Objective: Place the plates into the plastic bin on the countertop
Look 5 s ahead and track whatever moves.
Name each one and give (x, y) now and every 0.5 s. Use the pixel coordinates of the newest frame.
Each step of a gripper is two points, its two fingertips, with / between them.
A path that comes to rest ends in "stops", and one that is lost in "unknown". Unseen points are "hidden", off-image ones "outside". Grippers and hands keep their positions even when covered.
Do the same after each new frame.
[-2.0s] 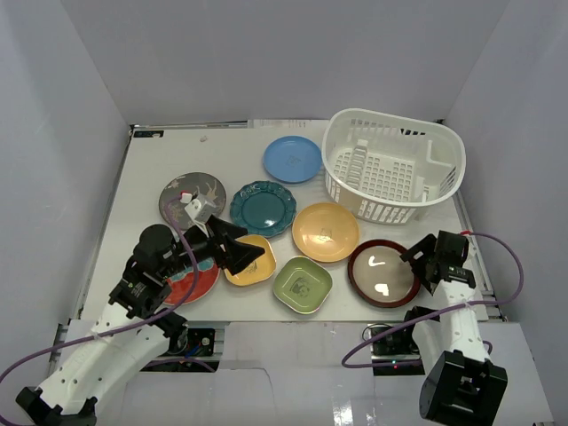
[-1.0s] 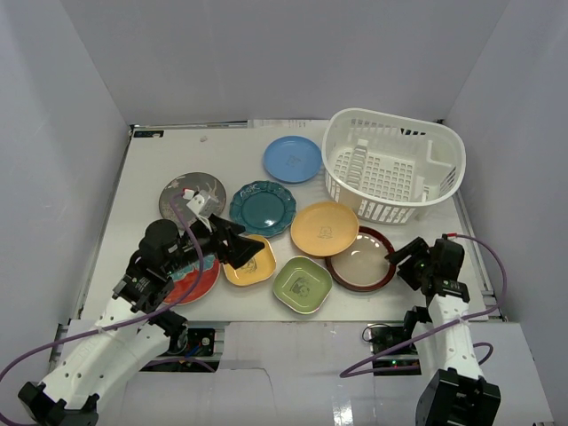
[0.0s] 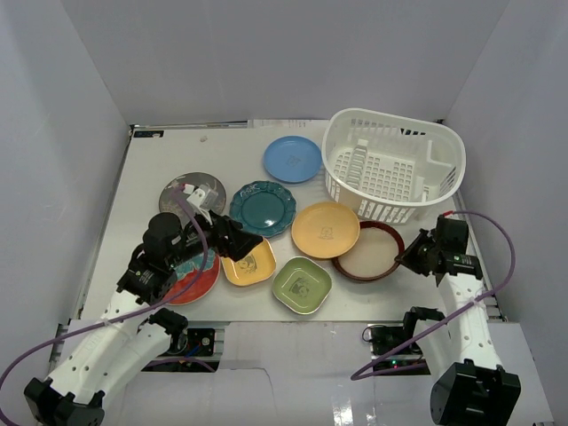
beige plate with dark red rim: (367, 251) (384, 228) (362, 185) (383, 156) (384, 172) (390, 172) stops
grey reindeer plate: (193, 201) (193, 201) (193, 201) (193, 201) (193, 201) (193, 201) (196, 199) (202, 187) (214, 164) (264, 189) (301, 171)
robot's left gripper: (243, 224)/(262, 237) (241, 217)/(262, 223) (238, 202)/(262, 200) (195, 190)/(213, 176) (155, 205)/(170, 186) (156, 223)/(168, 207) (166, 210)/(171, 202) (167, 203)/(167, 203) (181, 173)/(181, 173) (229, 186)/(229, 186) (234, 193)/(242, 188)
robot's right gripper: (397, 258)/(398, 259) (414, 232)/(415, 232) (397, 187)/(398, 188) (412, 161)/(413, 162) (411, 179)/(412, 180) (401, 153)/(420, 167) (357, 166)/(375, 172) (313, 204)/(329, 204) (288, 206)/(305, 205) (285, 193)/(301, 193) (307, 178)/(308, 179)

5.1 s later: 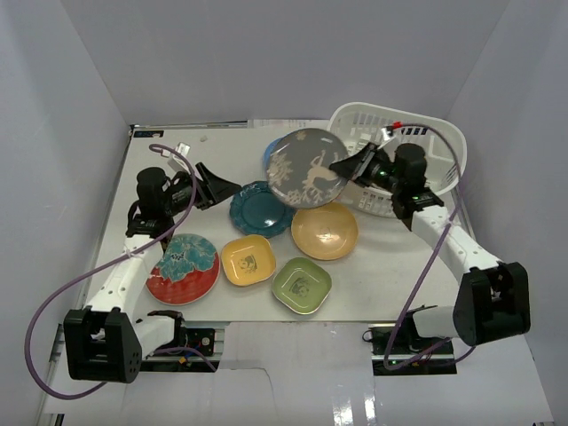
grey reindeer plate: (308, 168) (387, 147) (385, 170) stops
teal scalloped plate: (263, 209) (263, 209) (263, 209) (263, 209) (261, 208) (255, 207) (248, 202) (257, 192) (289, 183) (370, 141) (390, 162)
robot's left gripper: (231, 190)/(240, 187) (219, 200)/(234, 194) (218, 207)/(234, 197) (216, 203)/(234, 195) (230, 211)/(242, 205) (241, 207)/(241, 207) (222, 200)/(222, 200) (229, 194)/(229, 194) (233, 202)/(240, 197) (242, 221)/(258, 230) (239, 224)/(257, 233)
robot's right gripper: (332, 165)/(333, 165) (409, 154)/(410, 155) (403, 162)/(415, 175) (406, 144)/(430, 157) (373, 159)/(397, 167) (323, 216)/(342, 217) (298, 222)/(316, 220) (284, 204)/(300, 205) (292, 193)/(293, 194) (408, 139)/(409, 140) (409, 171)/(411, 173)

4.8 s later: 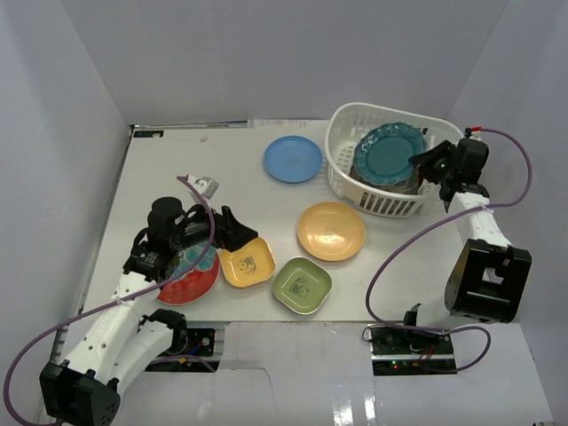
teal scalloped plate: (390, 154) (390, 173) (387, 176) (386, 175) (386, 175) (386, 175) (386, 175) (386, 175) (386, 175) (386, 175) hidden
red plate with teal flower: (182, 269) (182, 269) (182, 269) (182, 269) (182, 269) (182, 269) (174, 269) (181, 231) (320, 127) (384, 166) (386, 172)
robot's left gripper: (239, 224)/(257, 233) (238, 224)/(257, 233) (230, 218)/(252, 224) (195, 183)/(222, 185) (179, 174)/(207, 177) (195, 182)/(221, 186) (195, 186)/(221, 190) (199, 181)/(224, 188) (218, 180)/(242, 182) (240, 179)/(263, 172) (258, 171)/(279, 164)
robot's right gripper: (412, 158)/(414, 159) (405, 160)/(425, 176) (411, 148)/(438, 160) (288, 187)/(293, 186) (209, 216)/(221, 207) (197, 245)/(207, 238) (196, 251)/(197, 251) (199, 211)/(200, 211) (346, 123)/(347, 123) (412, 170)/(413, 171) (411, 156)/(427, 172)

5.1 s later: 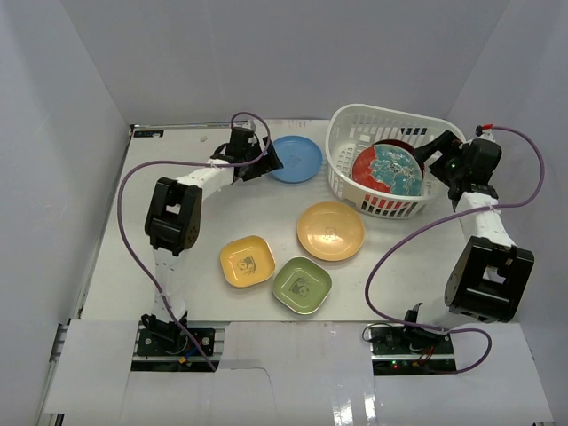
round orange plate: (331, 231) (331, 231) (331, 231) (316, 228) (316, 195) (382, 149) (389, 175) (389, 177) hidden hidden hidden
round blue plate: (293, 159) (293, 159) (293, 161) (267, 154) (273, 128) (308, 138) (364, 138) (391, 174) stops
green square plate: (302, 285) (302, 285) (302, 285) (300, 289) (293, 301) (293, 301) (293, 301) (293, 301) (293, 301) (294, 299) (314, 256)
robot's left gripper: (260, 174)/(281, 166) (260, 169)/(274, 162) (266, 164)/(266, 164) (238, 156)/(238, 156) (224, 128)/(224, 128) (269, 138)/(269, 138) (332, 134)/(332, 134) (348, 148)/(374, 150) (246, 184)/(275, 184) (202, 271)/(229, 257) (214, 274)/(232, 265)
robot's right gripper: (416, 150)/(434, 166) (382, 173)/(399, 178) (351, 236)/(370, 242) (347, 240)/(347, 240) (327, 179)/(327, 179) (414, 161)/(414, 161) (426, 148)/(439, 159) (394, 159)/(410, 163) (309, 269)/(328, 261) (316, 292)/(326, 289) (331, 247)/(332, 247)

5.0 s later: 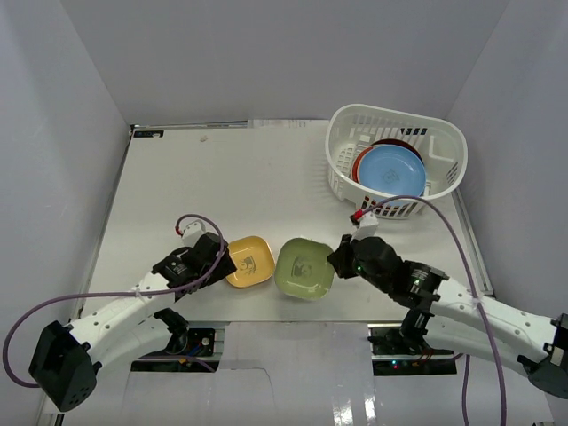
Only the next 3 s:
green square plate: (304, 269) (391, 160) (395, 178) stops
yellow square plate: (248, 261) (258, 248) (297, 185) (376, 159) (395, 178) stops
robot's left gripper: (213, 275)/(232, 265) (227, 265)/(227, 265) (268, 187)/(268, 187) (353, 154)/(353, 154) (365, 163)/(387, 162) (319, 133)/(352, 137) (220, 220)/(245, 226)
robot's right gripper: (329, 256)/(330, 256) (426, 170)/(427, 170) (406, 157)/(428, 170) (427, 133)/(427, 133) (417, 148)/(419, 149) (393, 163)/(412, 164) (368, 221)/(386, 223)

